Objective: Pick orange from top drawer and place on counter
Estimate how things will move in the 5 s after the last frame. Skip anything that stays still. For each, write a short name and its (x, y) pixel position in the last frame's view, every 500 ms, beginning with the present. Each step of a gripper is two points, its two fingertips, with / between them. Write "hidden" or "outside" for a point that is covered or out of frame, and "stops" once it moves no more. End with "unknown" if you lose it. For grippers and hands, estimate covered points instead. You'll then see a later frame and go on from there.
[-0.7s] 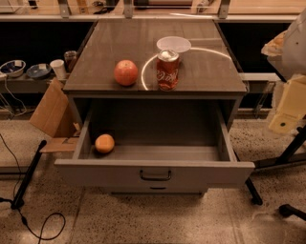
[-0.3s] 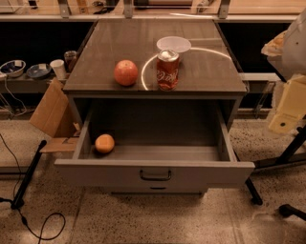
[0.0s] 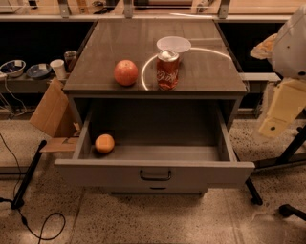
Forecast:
robot gripper: (261, 140)/(252, 53) (205, 145)/(201, 61) (148, 148)/(154, 67) (96, 150)/(115, 70) (83, 151)/(105, 70) (73, 148)/(97, 84) (69, 149)/(94, 97) (70, 152)/(93, 109) (74, 151)/(96, 115) (80, 149)/(100, 117) (83, 150)/(103, 120)

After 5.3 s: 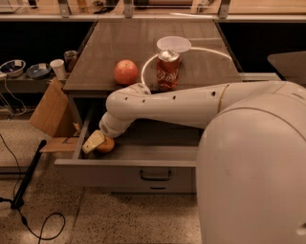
orange: (105, 143) (105, 143) (106, 142) (108, 136) (103, 121) (94, 102) (85, 86) (78, 73) (76, 68) (77, 64) (80, 64)
robot gripper: (85, 152)/(106, 122) (91, 150)/(108, 129) (97, 147)/(110, 134) (98, 141)/(112, 127) (92, 127)/(108, 112) (82, 109)/(99, 93) (72, 93)/(91, 77) (65, 81)/(84, 66) (64, 75)/(81, 61) (65, 71)/(83, 58) (68, 70)/(86, 57)

